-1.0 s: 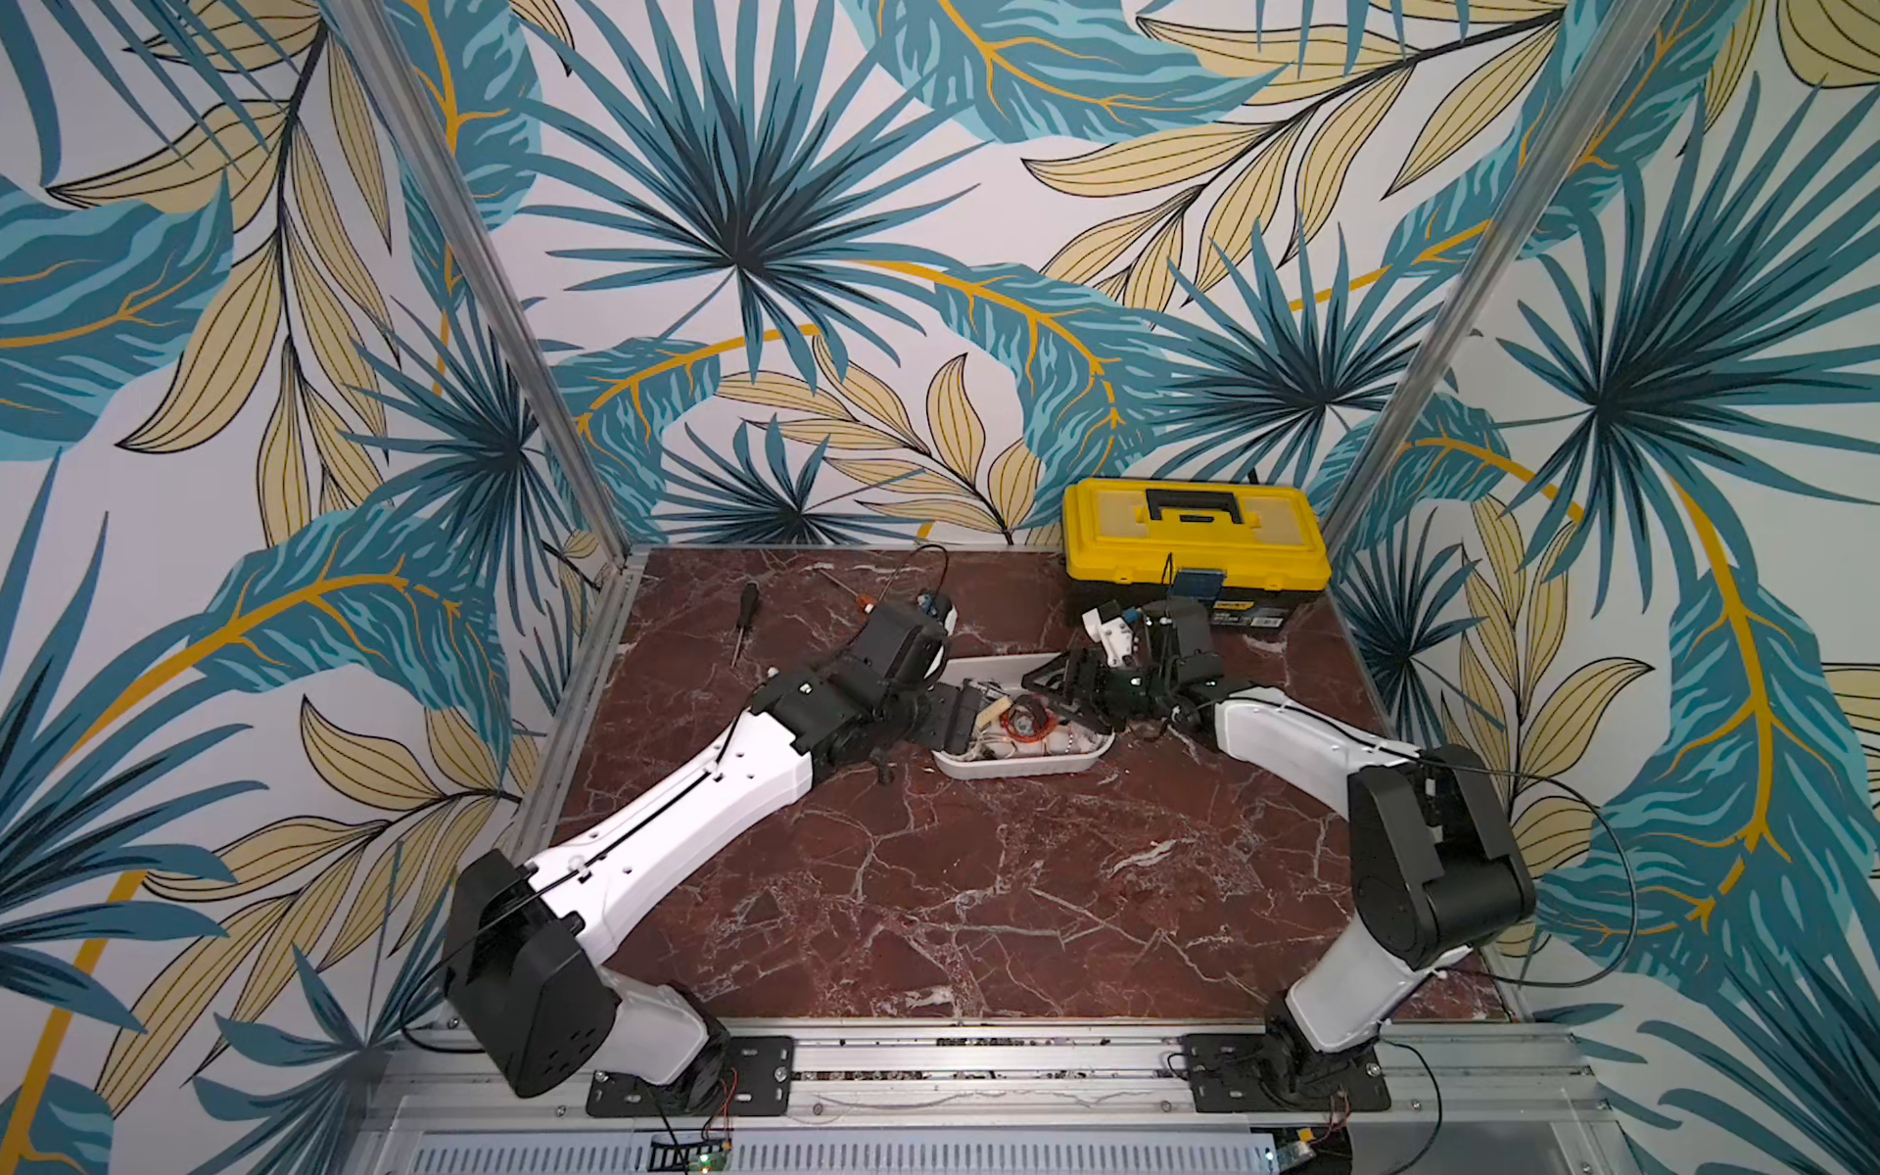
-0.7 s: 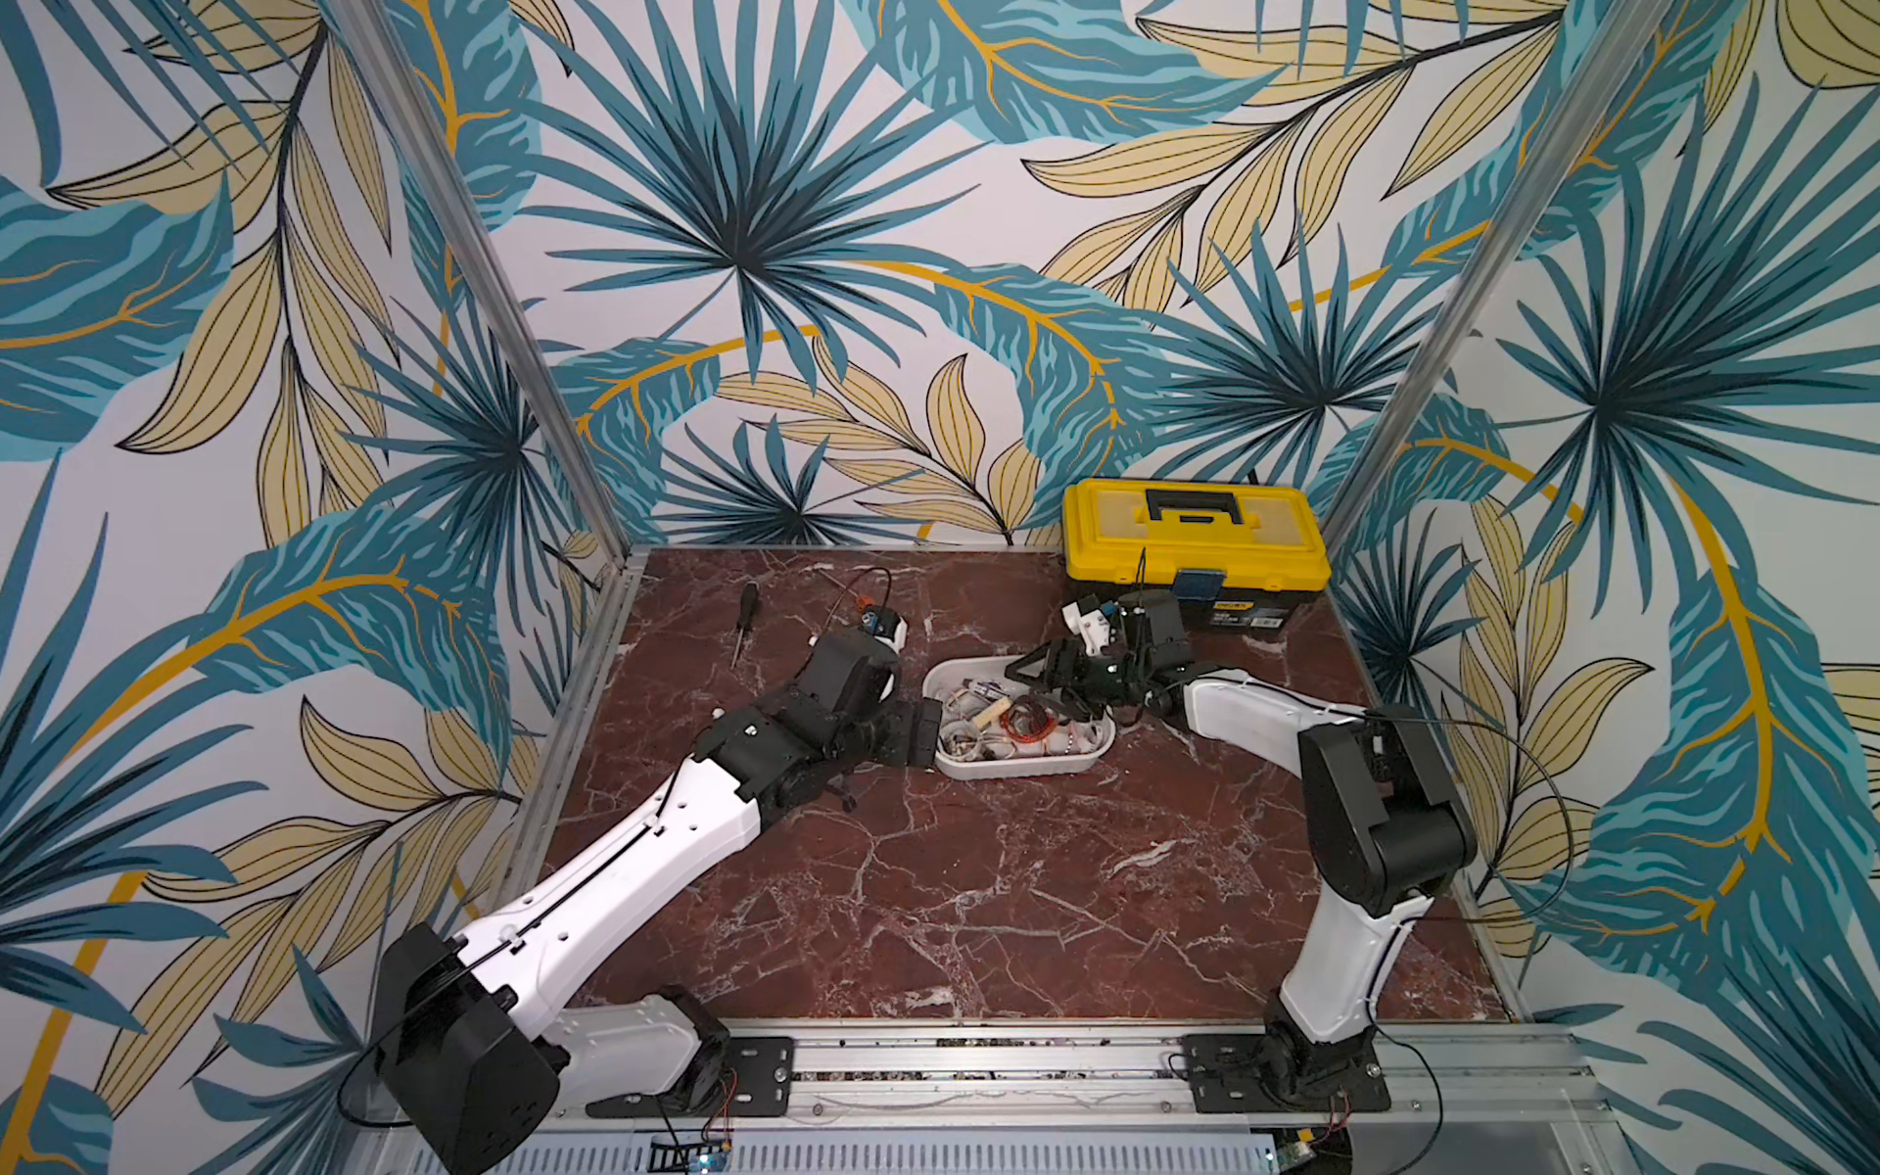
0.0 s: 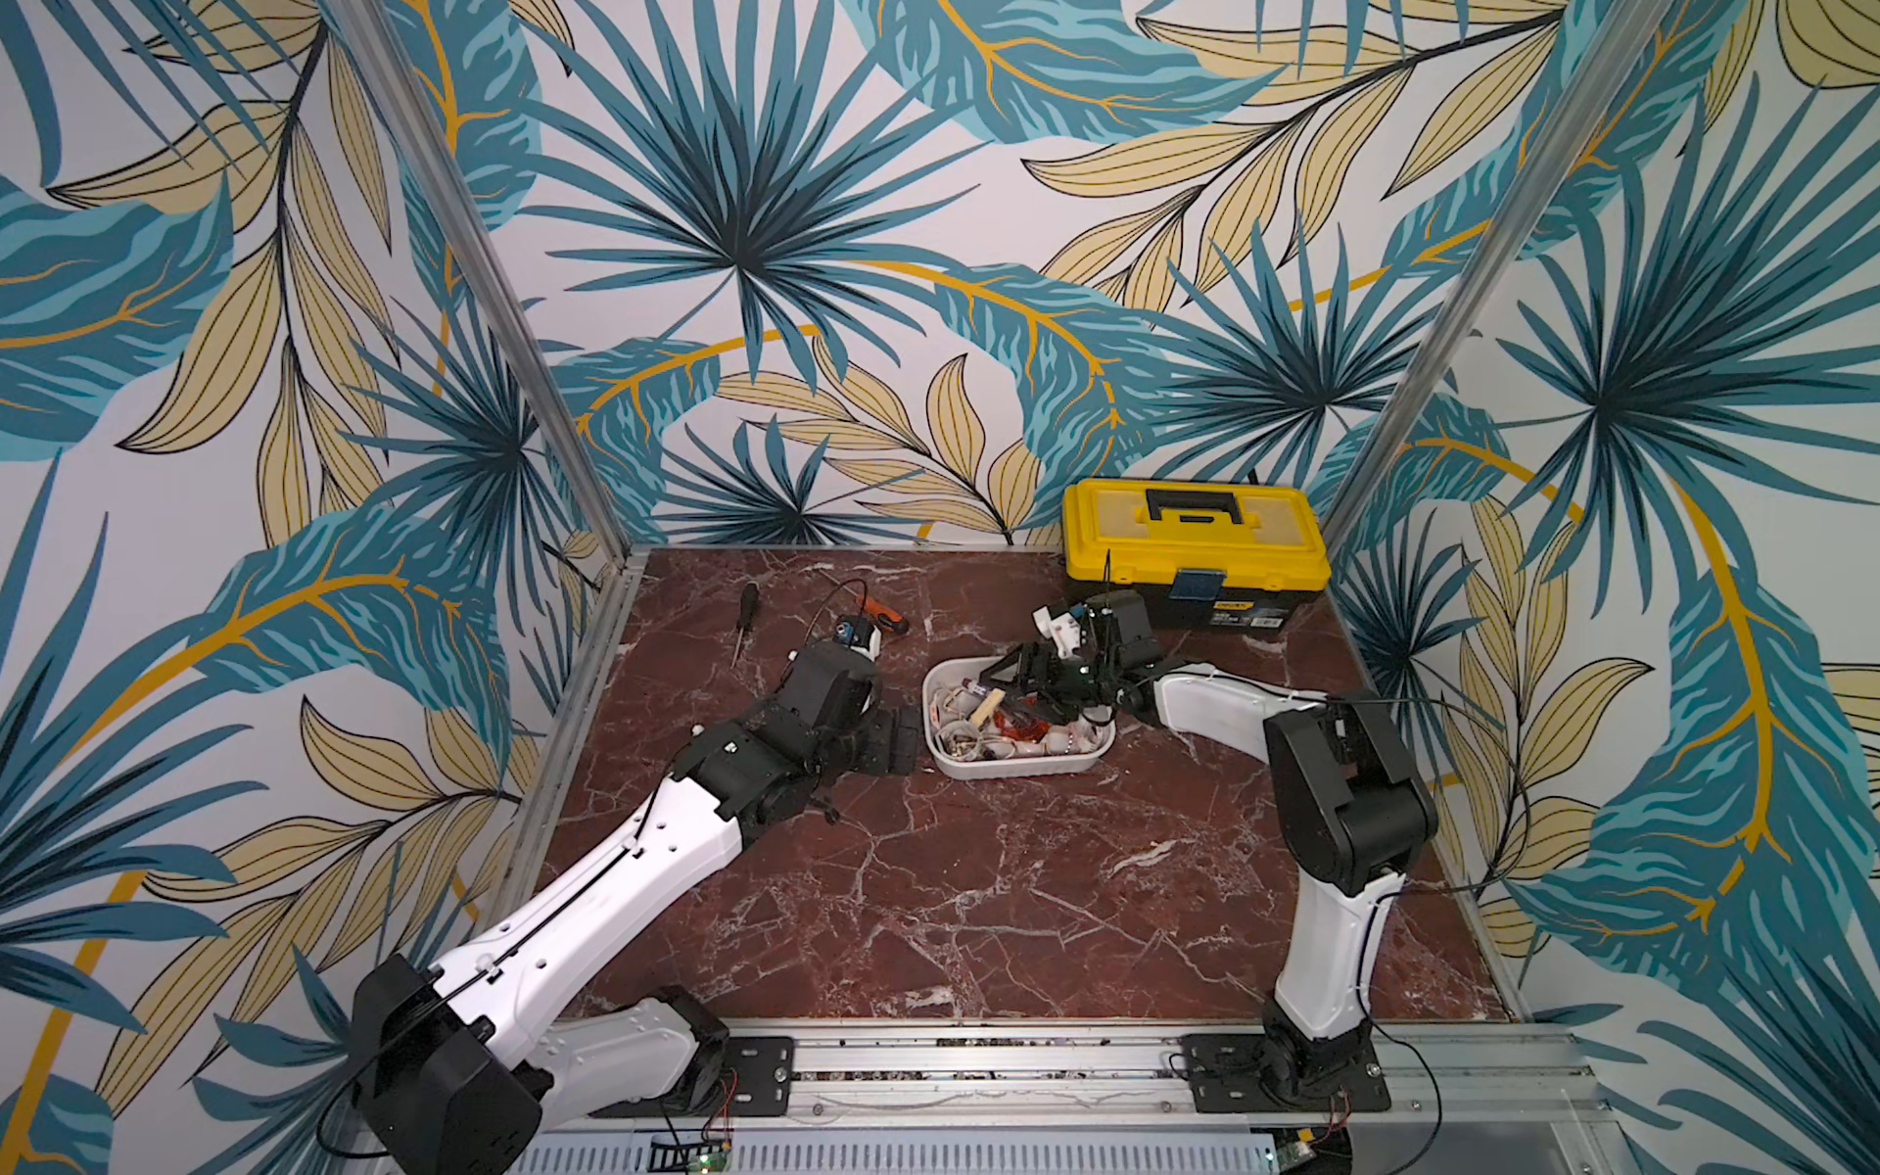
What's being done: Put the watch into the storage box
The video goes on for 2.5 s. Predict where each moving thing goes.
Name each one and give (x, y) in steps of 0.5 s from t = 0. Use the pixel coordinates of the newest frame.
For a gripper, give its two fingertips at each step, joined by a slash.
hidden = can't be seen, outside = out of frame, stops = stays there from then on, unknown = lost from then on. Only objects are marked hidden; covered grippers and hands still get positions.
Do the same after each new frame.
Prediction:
robot's left gripper: (837, 709)/(915, 721) (834, 717)/(912, 729) (774, 716)/(848, 704) (674, 717)/(751, 696) (666, 727)/(743, 711) (677, 705)/(752, 694)
robot's right gripper: (982, 677)/(1006, 697) (986, 657)/(1019, 682) (1120, 654)/(1179, 678) (1217, 703)/(1293, 727) (1206, 694)/(1280, 712) (1202, 694)/(1276, 711)

